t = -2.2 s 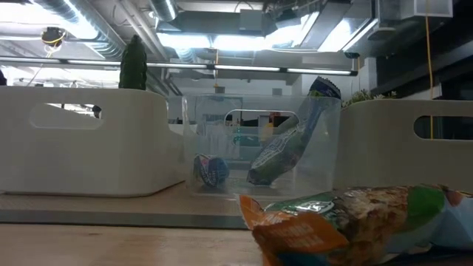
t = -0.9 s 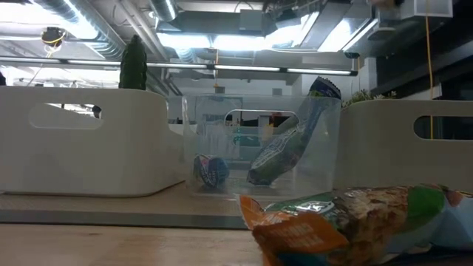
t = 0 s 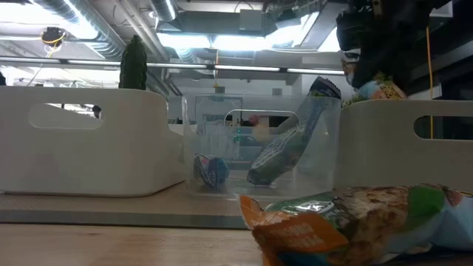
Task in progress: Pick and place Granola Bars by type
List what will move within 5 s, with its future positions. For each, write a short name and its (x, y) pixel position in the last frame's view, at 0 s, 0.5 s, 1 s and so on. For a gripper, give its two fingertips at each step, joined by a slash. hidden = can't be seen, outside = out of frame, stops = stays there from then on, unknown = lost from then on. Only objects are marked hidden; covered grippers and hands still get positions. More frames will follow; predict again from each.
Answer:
robot's left gripper: outside (229, 5)/outside (226, 8)/outside (226, 8)/outside (226, 8)/outside (226, 8)/outside (227, 7)/outside (228, 6)/outside outside outside outside
robot's right gripper: (354, 88)/(355, 90) (382, 64)/(391, 82) outside outside outside outside outside (468, 24)/(468, 25) outside outside outside

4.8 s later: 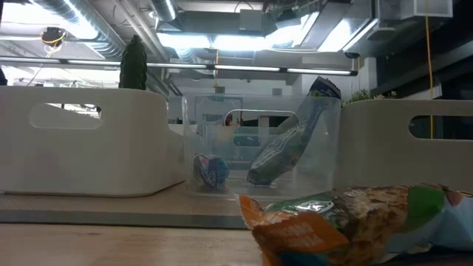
robot's left gripper: outside outside outside outside outside outside outside outside (142, 56)/(142, 55) (138, 85)/(146, 77) (158, 45)/(167, 29)
robot's right gripper: outside outside outside outside outside outside outside/(351, 13) (394, 10)/(400, 28) (364, 10)/(369, 29) (359, 12)/(363, 31) outside

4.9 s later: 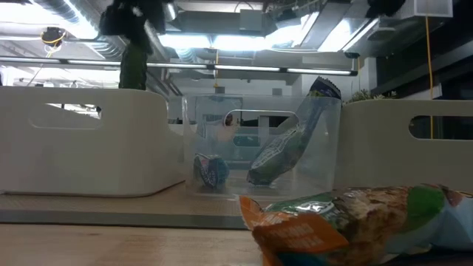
peanut and chocolate granola bar: (370, 228) (370, 228) (370, 228) (370, 228) (364, 226) (370, 224) (406, 223) (425, 192) (432, 139) hidden hidden
clear plastic bin: (262, 146) (262, 146) (262, 146) (262, 146) (263, 143) (262, 137) (257, 128) (256, 123) stops
navy-ended blue granola bar: (211, 171) (211, 171) (211, 171) (211, 171) (212, 170) (221, 168) (241, 167) (252, 160) (257, 149) stops
navy-ended green and blue granola bar: (296, 136) (296, 136) (296, 136) (296, 136) (296, 136) (301, 139) (310, 145) (318, 142) (324, 133) stops
white plastic bin: (406, 150) (406, 150) (406, 150) (406, 150) (406, 150) (408, 150) (412, 151) (415, 151) stops
robot's left gripper: (152, 56)/(162, 39) (165, 33)/(175, 20) (164, 29)/(173, 17) (158, 16)/(167, 1) (153, 4)/outside (154, 4)/outside (155, 3)/outside (155, 3)/outside (155, 3)/outside (154, 3)/outside (154, 5)/outside
robot's right gripper: outside/(370, 15) outside outside/(425, 17) outside/(367, 154) outside/(336, 218) outside outside outside/(466, 259) outside (360, 0)/(356, 1) outside

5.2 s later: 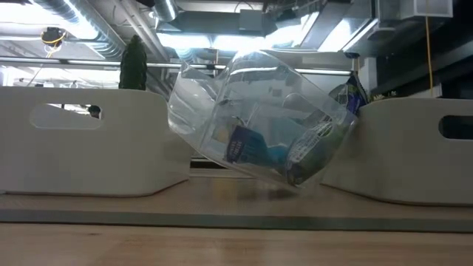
peanut and chocolate granola bar: hidden hidden (392, 50) (414, 124) hidden hidden hidden hidden hidden hidden hidden
clear plastic bin: (259, 120) (259, 120) (259, 120) (259, 120) (259, 120) (261, 128) (256, 145) (255, 149) stops
navy-ended blue granola bar: (257, 149) (257, 149) (257, 149) (257, 149) (257, 149) (252, 156) (244, 169) stops
navy-ended green and blue granola bar: (325, 132) (325, 132) (325, 132) (325, 132) (325, 132) (327, 129) (281, 151) (261, 153) stops
robot's left gripper: (154, 5)/outside (155, 4)/outside (159, 37)/(168, 29) (149, 71)/(159, 70) (146, 97)/(157, 97) (155, 119)/(166, 122) (200, 117)/(212, 115) (215, 89)/(226, 84) (252, 10)/outside (252, 10)/outside (250, 14)/(262, 6)
robot's right gripper: outside outside (375, 54)/(375, 54) (402, 106)/(404, 108) (392, 96)/(395, 107) (395, 96)/(393, 105) (392, 96)/(390, 105) (369, 97)/(371, 103) (323, 70)/(329, 77) (325, 112)/(328, 110) (344, 154)/(345, 147)

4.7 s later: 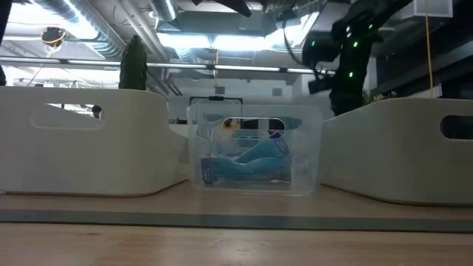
robot's left gripper: (251, 13)/(263, 3) (250, 15)/(261, 6) (248, 16)/(260, 8) (249, 15)/(260, 7) (249, 15)/(260, 7) (239, 21)/(250, 15) (199, 32)/(210, 30) outside outside outside outside
robot's right gripper: (337, 134)/(338, 130) (348, 161)/(349, 152) (353, 170)/(353, 160) (361, 171)/(361, 165) (366, 169)/(366, 168) (374, 164)/(374, 164) (359, 101)/(359, 101) outside outside outside outside

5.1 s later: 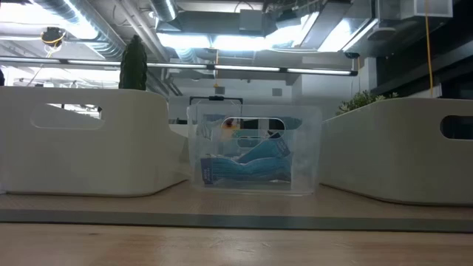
robot's left gripper: outside outside outside outside (141, 24)/(141, 24) (128, 63)/(131, 60) (126, 54)/(139, 37) (144, 43)/(157, 31) (138, 46)/(150, 35) (136, 48)/(148, 40) (136, 48)/(148, 40)
robot's right gripper: outside outside outside outside outside outside outside (279, 62)/(287, 64) (294, 130)/(307, 126) (296, 146)/(310, 143) (300, 159)/(312, 156)

